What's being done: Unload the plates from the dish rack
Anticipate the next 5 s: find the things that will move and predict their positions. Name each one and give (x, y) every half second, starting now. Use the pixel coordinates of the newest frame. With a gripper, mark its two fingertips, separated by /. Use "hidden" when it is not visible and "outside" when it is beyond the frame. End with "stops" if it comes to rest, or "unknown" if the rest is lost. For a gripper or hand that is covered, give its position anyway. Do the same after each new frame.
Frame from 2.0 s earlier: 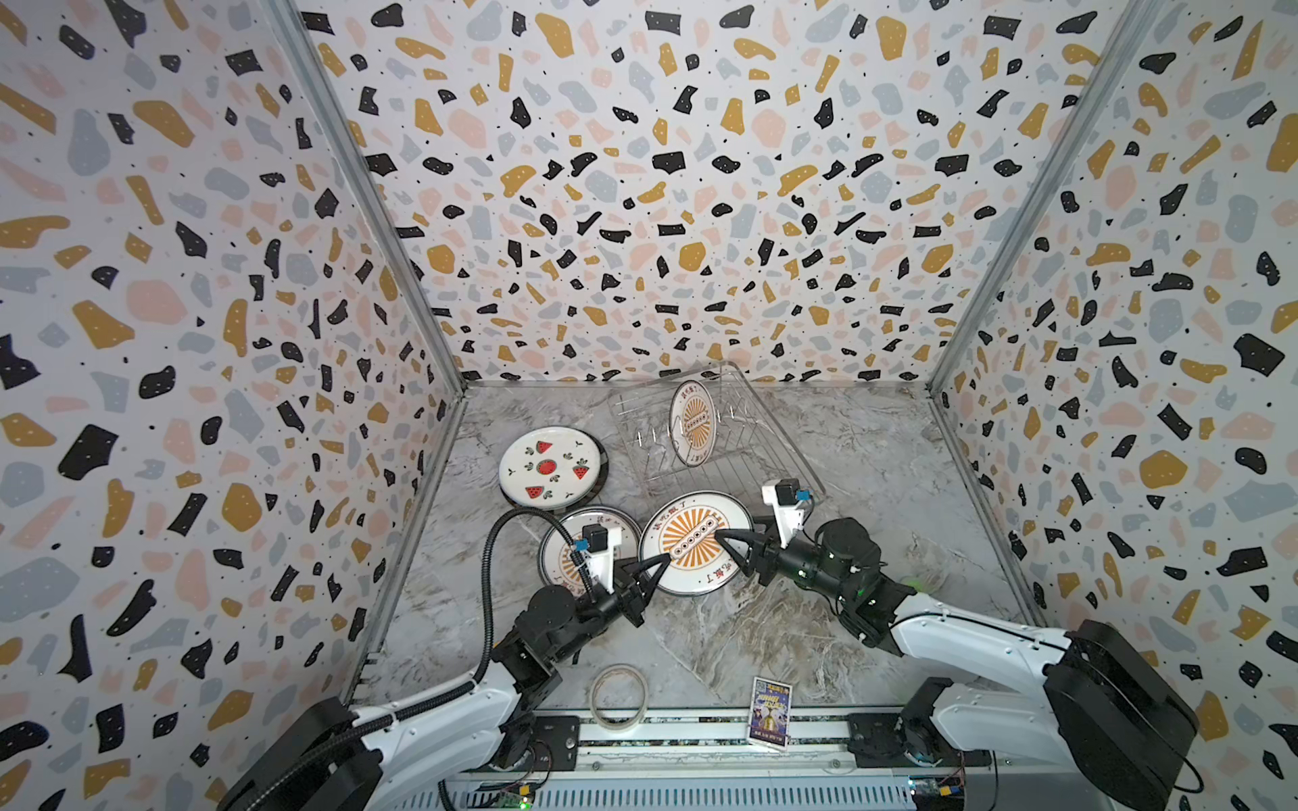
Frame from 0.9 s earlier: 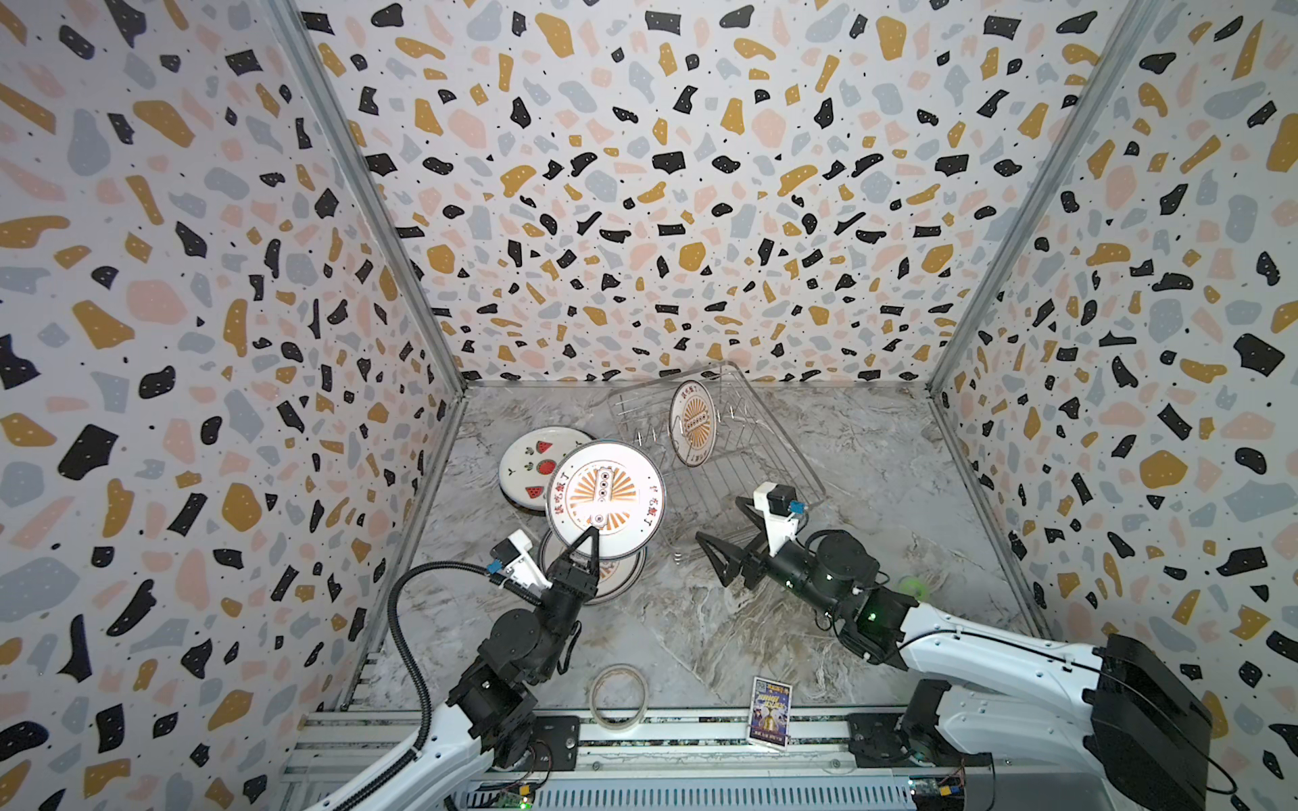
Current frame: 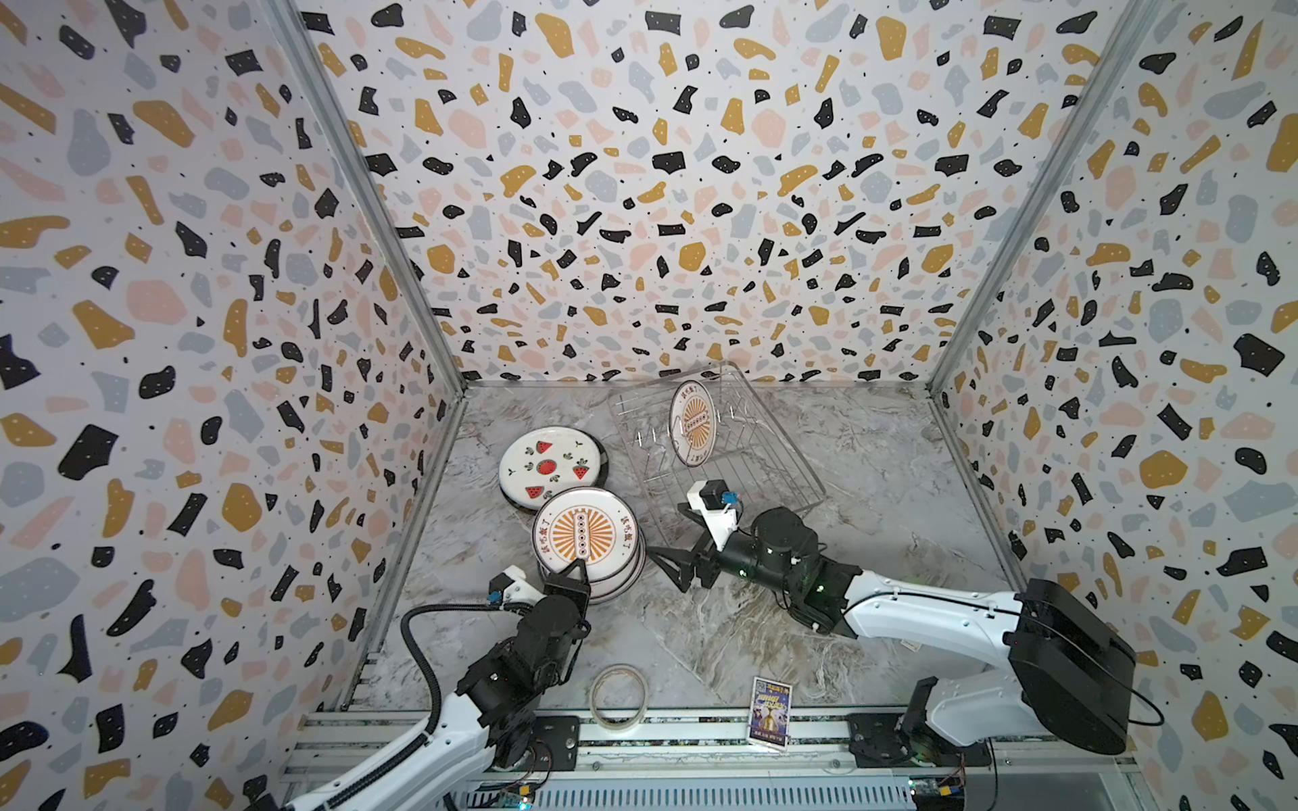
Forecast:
robot's left gripper: (580, 565)/(580, 562) (581, 581)/(582, 578) (582, 585)/(585, 570) (569, 583)/(576, 557) (565, 582)/(573, 562) (552, 583)/(563, 559) (545, 582)/(556, 558) (547, 586)/(557, 566) (541, 588)/(557, 554) (539, 558)/(569, 520) (614, 508)/(656, 509)
robot's right gripper: (646, 551)/(677, 510) (640, 566)/(672, 520) (646, 566)/(680, 520) (649, 565)/(684, 520) (650, 564)/(686, 519) (649, 565)/(685, 521) (649, 564)/(686, 522) (649, 564)/(686, 521) (650, 562)/(687, 520) (684, 507)/(721, 479) (688, 429)/(730, 418)

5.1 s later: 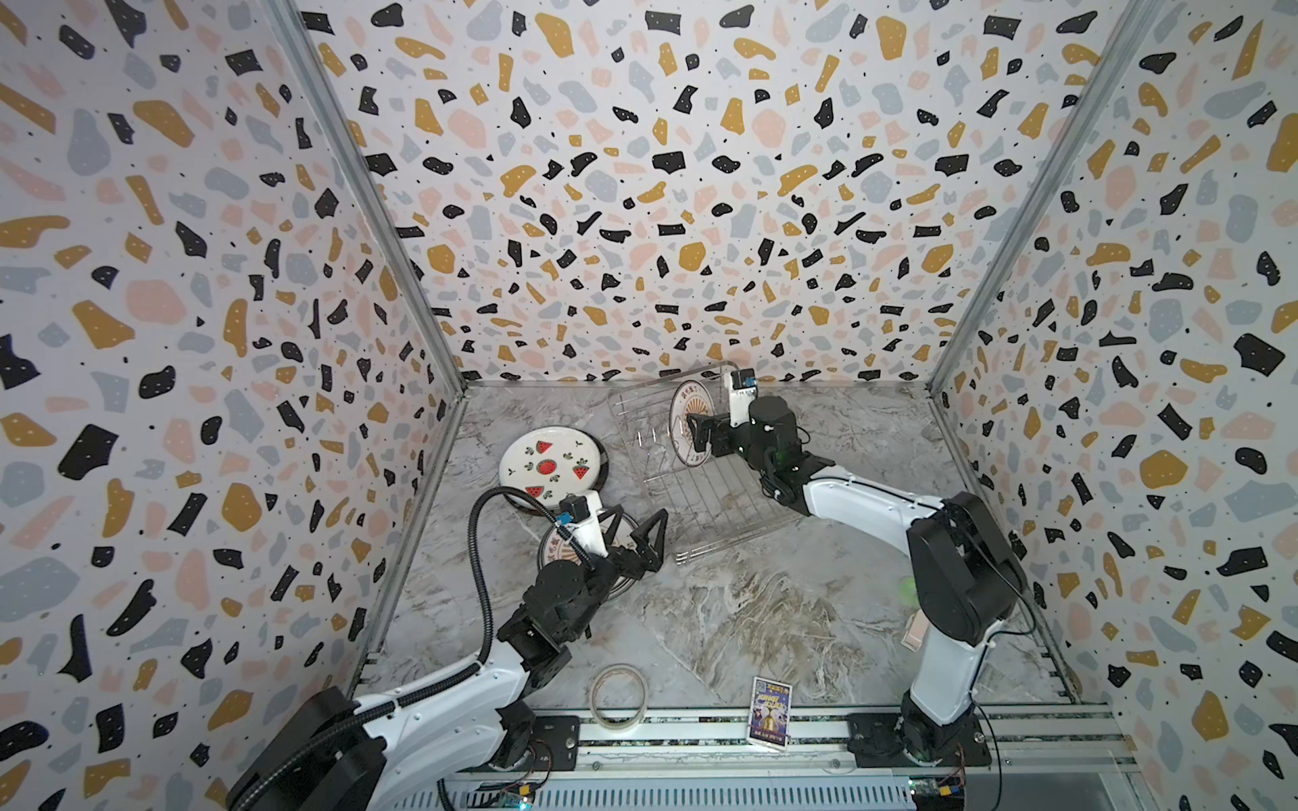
robot's left gripper: (621, 506)/(664, 512) (624, 505)/(667, 513) (619, 505)/(663, 511) (604, 507)/(649, 509) (599, 512)/(642, 513) (600, 512)/(641, 514) (602, 515)/(644, 516) (600, 513)/(642, 514) (595, 515)/(637, 515) (593, 517)/(635, 517) (603, 519)/(645, 523)
robot's right gripper: (686, 417)/(730, 408) (695, 410)/(715, 407) (701, 411)/(712, 409) (703, 411)/(710, 410) (706, 408)/(711, 407) (700, 401)/(730, 395) (700, 414)/(714, 410) (700, 412)/(706, 411) (698, 410)/(704, 409) (707, 398)/(712, 397) (728, 402)/(734, 401)

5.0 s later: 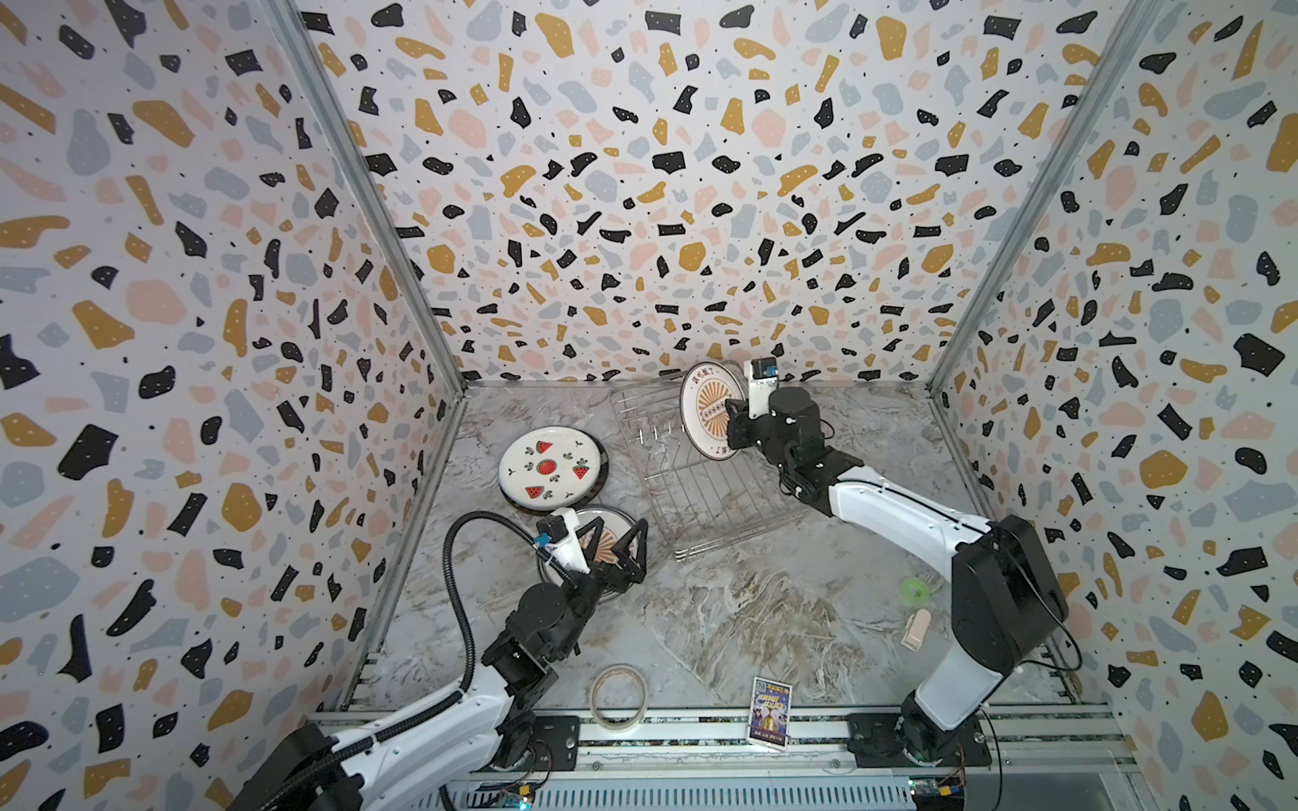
white plate with orange sunburst: (712, 410) (739, 431) (746, 458) (738, 479) (736, 481) (730, 481) (696, 470) (629, 464) (588, 499) (578, 513) (580, 536)
robot's left gripper: (603, 519)/(645, 523) (640, 508)/(678, 521) (663, 496)/(696, 507) (695, 487)/(715, 495) (708, 493)/(710, 493) (704, 491)/(706, 492) (670, 487)/(671, 487) (607, 487)/(608, 486) (575, 523)/(576, 522) (567, 538)/(568, 536) (566, 564)/(567, 561)
robot's right gripper: (728, 402)/(734, 401) (759, 424)/(763, 423) (765, 450)/(766, 449) (756, 466)/(757, 464) (753, 467)/(753, 465) (743, 473)/(746, 466) (759, 466)/(772, 451) (711, 503)/(737, 473) (653, 524)/(684, 488) (613, 540)/(650, 500) (609, 543)/(646, 503)

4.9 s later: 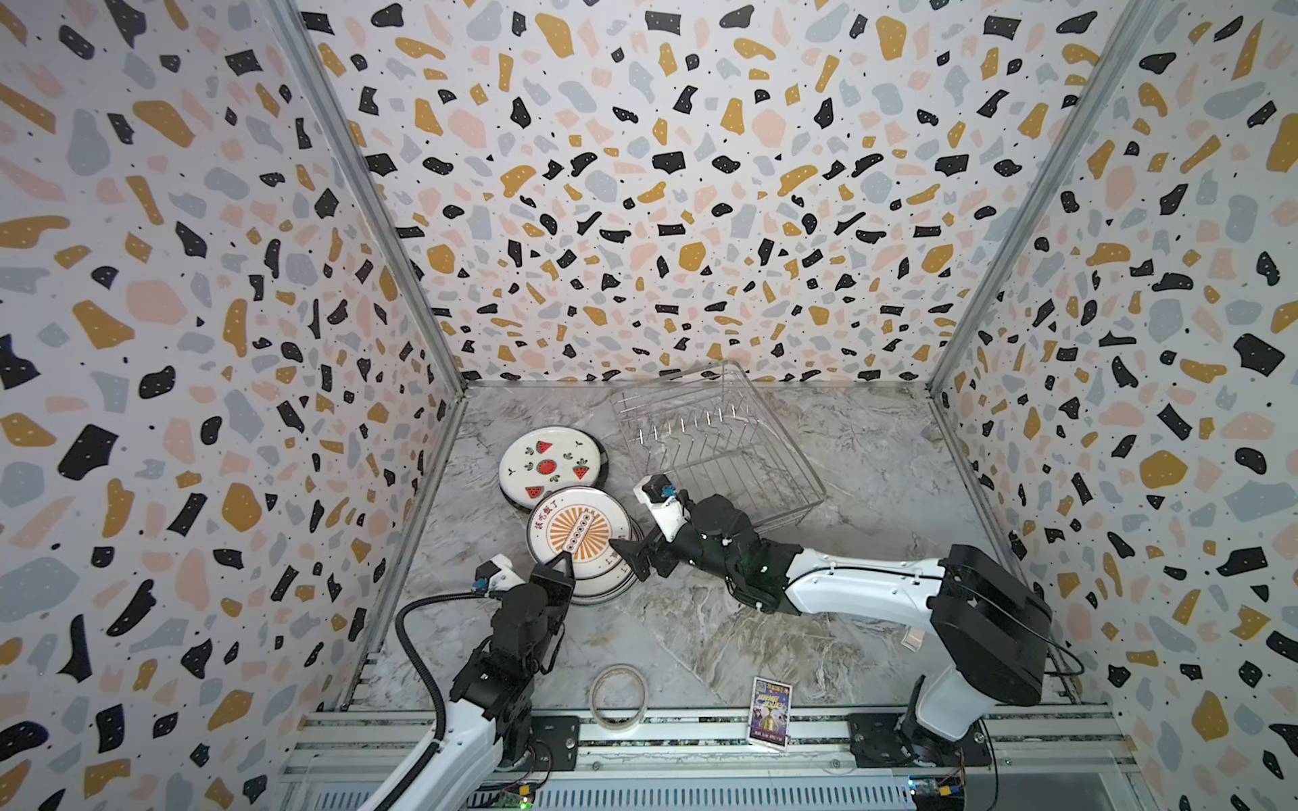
robot's left gripper: (566, 558)/(566, 555) (567, 573)/(567, 570) (564, 578)/(569, 564) (550, 578)/(555, 565) (552, 573)/(557, 564) (553, 582)/(565, 561) (542, 586)/(555, 564) (508, 577)/(530, 535) (477, 517)/(522, 483) (445, 554)/(497, 519) (455, 540)/(506, 512)
robot's right gripper: (610, 542)/(647, 502) (606, 542)/(643, 502) (606, 541)/(643, 502) (606, 540)/(644, 501) (608, 539)/(645, 501) (610, 536)/(648, 498) (611, 529)/(650, 490) (657, 510)/(701, 476) (823, 445)/(878, 448) (871, 519)/(926, 529) (858, 507)/(911, 511)

